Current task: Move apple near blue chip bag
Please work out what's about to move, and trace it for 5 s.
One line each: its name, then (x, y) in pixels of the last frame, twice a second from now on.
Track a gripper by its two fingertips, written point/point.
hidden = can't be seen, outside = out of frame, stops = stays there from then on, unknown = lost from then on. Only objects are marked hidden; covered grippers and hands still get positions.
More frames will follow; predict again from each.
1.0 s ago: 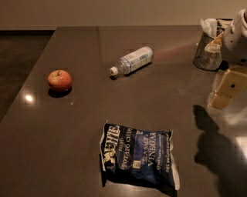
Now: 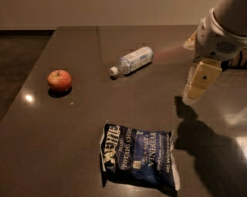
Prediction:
red apple: (60, 81) (60, 81) (60, 81) (60, 81) (60, 81) (60, 81) (60, 81) (64, 80) (74, 77) (95, 77) (117, 82)
robot gripper: (188, 103)/(184, 47) (157, 98)/(156, 48) (122, 96)/(122, 50) (95, 95)/(98, 52) (75, 96)/(79, 55) (59, 98)/(64, 58) (52, 96)/(58, 67) (55, 92)/(60, 73) (66, 87)/(71, 70) (85, 87)/(90, 71) (106, 92)/(110, 74)

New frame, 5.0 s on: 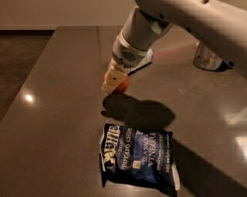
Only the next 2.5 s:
red apple: (117, 82) (130, 90) (139, 98) (143, 105) (144, 109) (146, 108)
robot gripper: (106, 92)/(110, 74) (119, 100)/(123, 82) (128, 109)/(131, 89) (131, 116)/(135, 96) (132, 120)/(136, 99) (134, 119)/(137, 98)

